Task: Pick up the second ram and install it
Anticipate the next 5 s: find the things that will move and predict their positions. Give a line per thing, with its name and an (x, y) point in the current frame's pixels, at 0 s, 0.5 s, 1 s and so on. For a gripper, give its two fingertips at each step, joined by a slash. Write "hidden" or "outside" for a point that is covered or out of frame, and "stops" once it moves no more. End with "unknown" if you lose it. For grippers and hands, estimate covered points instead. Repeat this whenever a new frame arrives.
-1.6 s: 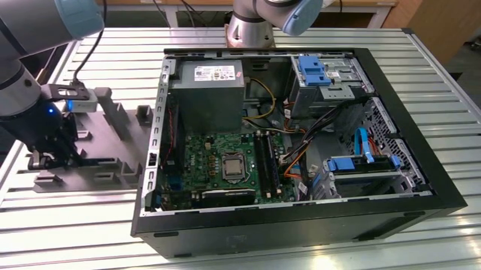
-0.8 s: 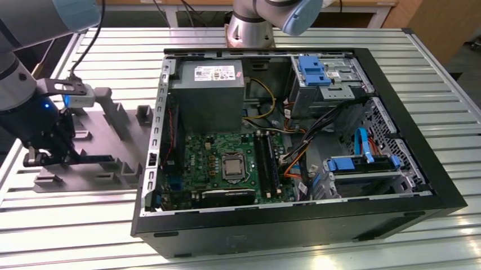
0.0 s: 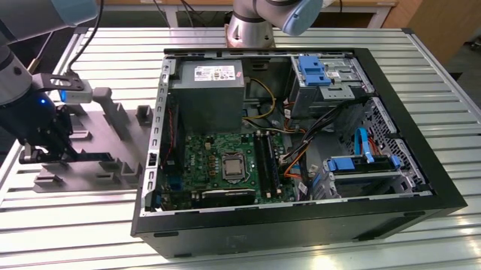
RAM stick: (74, 157) (74, 157) (74, 157) (74, 157) (73, 156) (72, 155) (72, 153) (71, 152) (71, 151) stops
gripper: (74, 160)/(73, 161) (74, 160)/(73, 161) (74, 159)/(73, 161) (73, 159)/(73, 161) (72, 158)/(71, 159) (71, 157)/(70, 159) (70, 156)/(70, 158) (70, 155)/(69, 157) (69, 154)/(68, 156) (67, 153)/(67, 155) (66, 151)/(65, 152)

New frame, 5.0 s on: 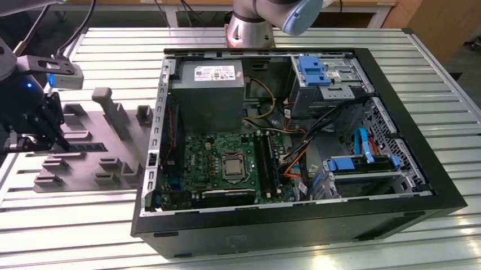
RAM stick: (69, 148) (68, 146) (67, 143) (65, 141) (62, 139) (60, 136) (57, 134) (54, 130) (51, 126) (47, 122) (43, 116)
gripper: (66, 151)/(65, 152) (64, 149)/(63, 150) (61, 146)/(61, 148) (59, 144)/(59, 146) (58, 142)/(57, 144) (55, 140)/(54, 141) (52, 137)/(52, 138) (49, 133)/(48, 135) (46, 130)/(45, 131) (42, 125)/(41, 127) (37, 120)/(36, 122)

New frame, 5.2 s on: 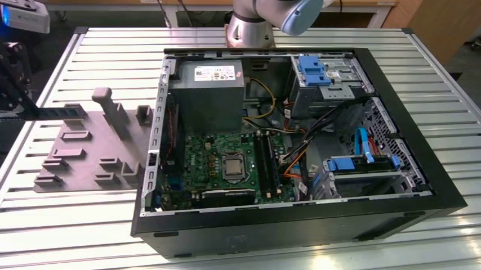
RAM stick: (41, 114) (35, 107) (28, 100) (21, 94) (21, 93) (21, 93) (24, 93) (27, 92) (29, 90) (29, 87) (38, 87)
gripper: (35, 117)/(34, 119) (29, 111)/(28, 113) (24, 105)/(22, 107) (17, 99)/(16, 100) (16, 98)/(15, 99) (16, 97)/(15, 99) (21, 97)/(20, 99) (26, 97)/(25, 99) (23, 93)/(22, 95) (24, 91)/(23, 93) (33, 91)/(32, 93)

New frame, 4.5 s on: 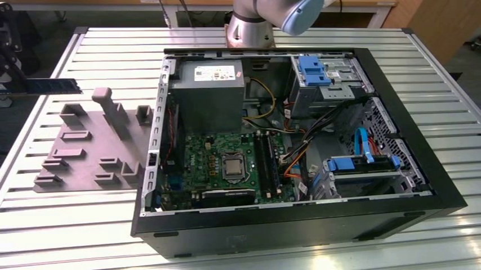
RAM stick: (29, 87) (38, 87) (47, 86) (53, 86) (63, 86) (73, 85) (84, 85) (94, 84) (105, 84) (115, 84) (125, 83)
gripper: (24, 91)/(23, 93) (33, 91)/(32, 93) (43, 91)/(42, 93) (52, 91)/(51, 92) (62, 90)/(61, 92) (71, 90)/(70, 92) (82, 90)/(81, 91) (91, 89)/(90, 91) (101, 89)/(100, 91) (111, 89)/(110, 90) (121, 88)/(121, 90)

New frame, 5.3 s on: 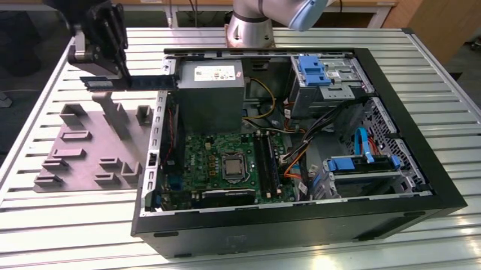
RAM stick: (131, 83) (139, 83) (148, 83) (157, 83) (165, 82) (172, 82) (180, 82) (192, 81) (205, 81) (215, 80) (225, 80)
gripper: (127, 88)/(127, 90) (136, 88)/(136, 90) (144, 88)/(144, 89) (152, 87)/(152, 89) (159, 87)/(159, 89) (167, 87)/(166, 89) (175, 87)/(175, 88) (183, 87)/(182, 88) (200, 86)/(200, 88) (209, 86)/(209, 87) (219, 85)/(219, 87)

